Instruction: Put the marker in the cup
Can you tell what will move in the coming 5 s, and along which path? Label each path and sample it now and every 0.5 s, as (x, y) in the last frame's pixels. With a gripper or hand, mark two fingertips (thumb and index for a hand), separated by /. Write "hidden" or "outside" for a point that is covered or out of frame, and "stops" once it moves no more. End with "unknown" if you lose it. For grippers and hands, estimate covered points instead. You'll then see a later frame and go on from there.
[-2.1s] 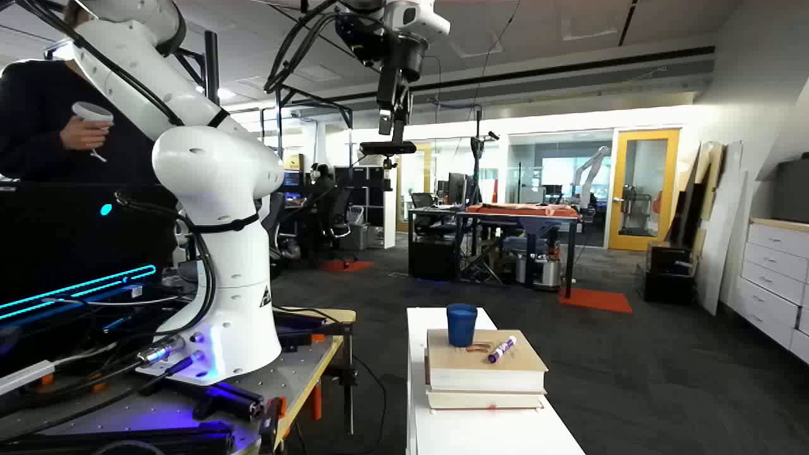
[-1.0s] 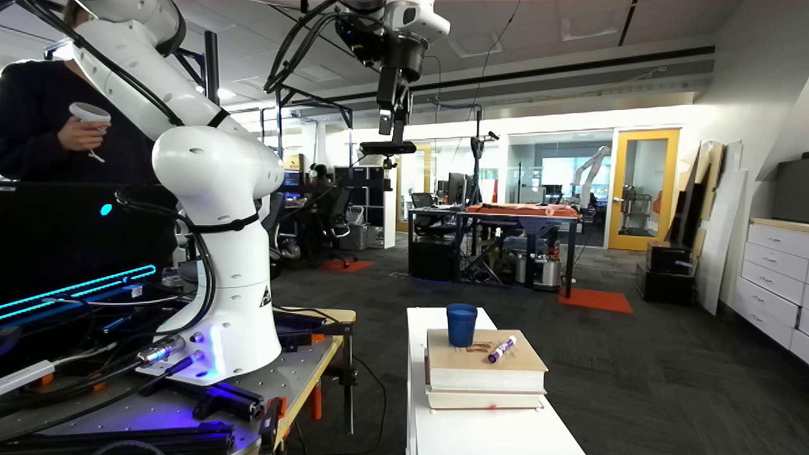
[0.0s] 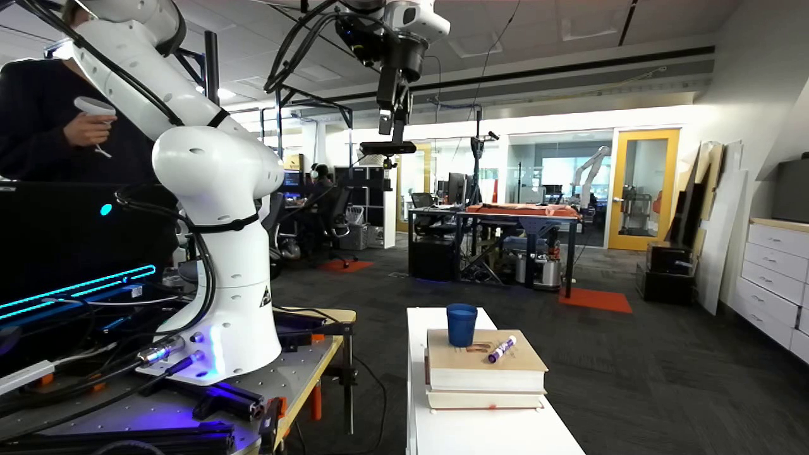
white VR controller: (95, 115) (90, 99) (102, 101) (118, 108) (134, 114) hidden (143, 108) (97, 94) (107, 98) (116, 107) (124, 118)
operator's hand: (107, 116)/(114, 120) (103, 100)/(112, 107) (114, 102)/(124, 111) (130, 109)/(141, 118) (145, 115)/(157, 125) (163, 119)/(174, 128) (153, 107)/(165, 116) (116, 92)/(122, 100) (131, 96)/(135, 104) (137, 106)/(143, 113) (143, 118)/(150, 123)
gripper: (386, 135)/(398, 143) (386, 135)/(398, 143) (386, 135)/(398, 143) (392, 143)/(400, 150) (420, 164)/(416, 167) (451, 189)/(433, 189) (464, 199)/(440, 198) (464, 201)/(439, 200) (486, 214)/(457, 214) (506, 231)/(470, 229) (509, 246)/(471, 241)

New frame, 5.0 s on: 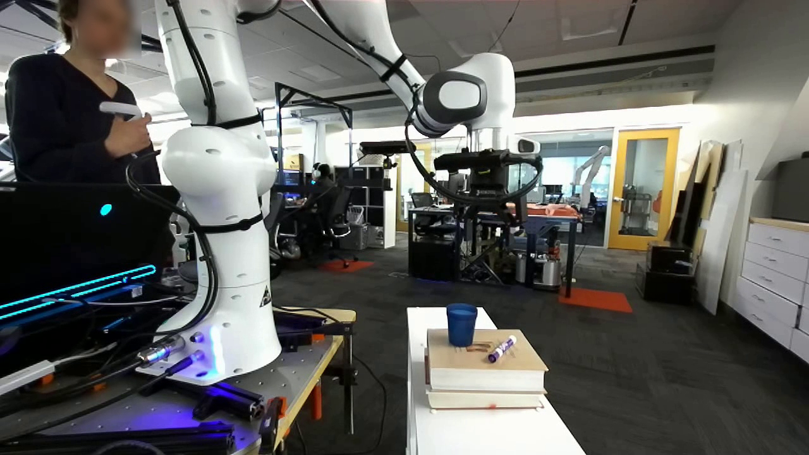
white VR controller: (124, 118) (113, 67) (105, 27) (113, 52) (118, 63) (121, 74) (124, 85) (133, 95) (146, 103) stops
operator's hand: (143, 118)/(150, 123) (133, 66)/(142, 71) (126, 25)/(136, 29) (131, 51)/(141, 57) (134, 63)/(143, 70) (138, 74)/(148, 79) (142, 84)/(152, 88) (151, 93)/(161, 97) (164, 102)/(175, 105) stops
gripper: (509, 246)/(471, 241) (509, 257)/(469, 252) (507, 262)/(467, 255) (505, 278)/(465, 271) (505, 301)/(466, 293) (508, 311)/(467, 307) (507, 325)/(466, 320) (505, 335)/(465, 332) (509, 341)/(468, 339) (519, 353)/(478, 349) (515, 363)/(477, 355)

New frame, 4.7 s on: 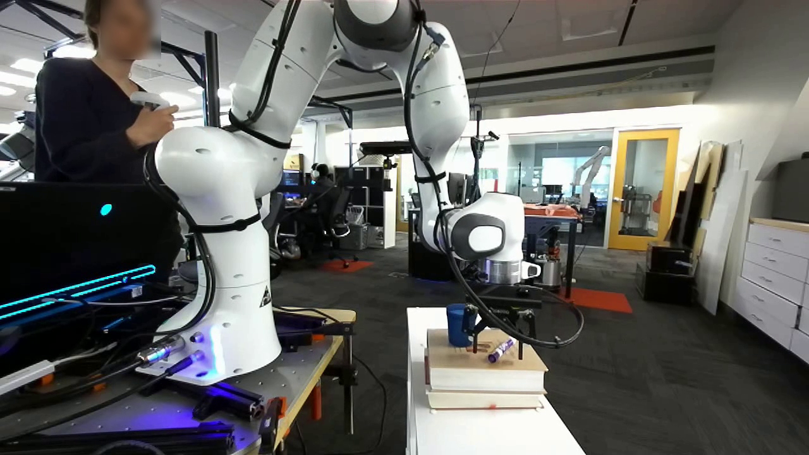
purple and white marker: (502, 349) (502, 350) (503, 351) (500, 342) (499, 326) (499, 310) (490, 299) (481, 287) (471, 283) (464, 288) (462, 297)
white VR controller: (148, 107) (143, 102) (138, 97) (132, 76) (130, 55) (149, 51) (163, 56) (176, 60) (188, 67) (195, 78) (198, 91)
operator's hand: (166, 106)/(177, 110) (158, 101)/(170, 106) (151, 97)/(163, 102) (144, 73)/(156, 79) (143, 51)/(156, 58) (161, 48)/(174, 55) (171, 54)/(184, 62) (181, 60)/(194, 69) (190, 68)/(203, 79) (196, 80)/(207, 91) (199, 92)/(209, 104)
gripper: (519, 357)/(478, 352) (515, 363)/(483, 356) (510, 362)/(498, 359) (500, 358)/(492, 355) (503, 338)/(496, 335) (497, 321)/(489, 318) (493, 297)/(485, 295) (481, 281)/(474, 279) (470, 278)/(463, 276) (463, 281)/(456, 279) (462, 287)/(456, 284)

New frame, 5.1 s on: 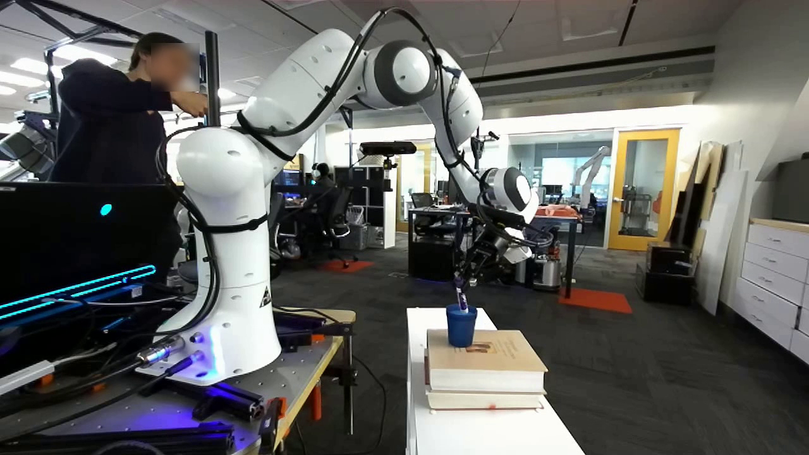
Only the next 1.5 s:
white VR controller: (198, 95) (197, 95) (194, 82) (187, 72)
operator's hand: (200, 95)/(210, 107) (198, 95)/(208, 108) (195, 83)/(205, 95) (188, 73)/(198, 85)
gripper: (463, 291)/(456, 288) (463, 301)/(455, 298) (478, 298)/(452, 289) (489, 293)/(455, 281)

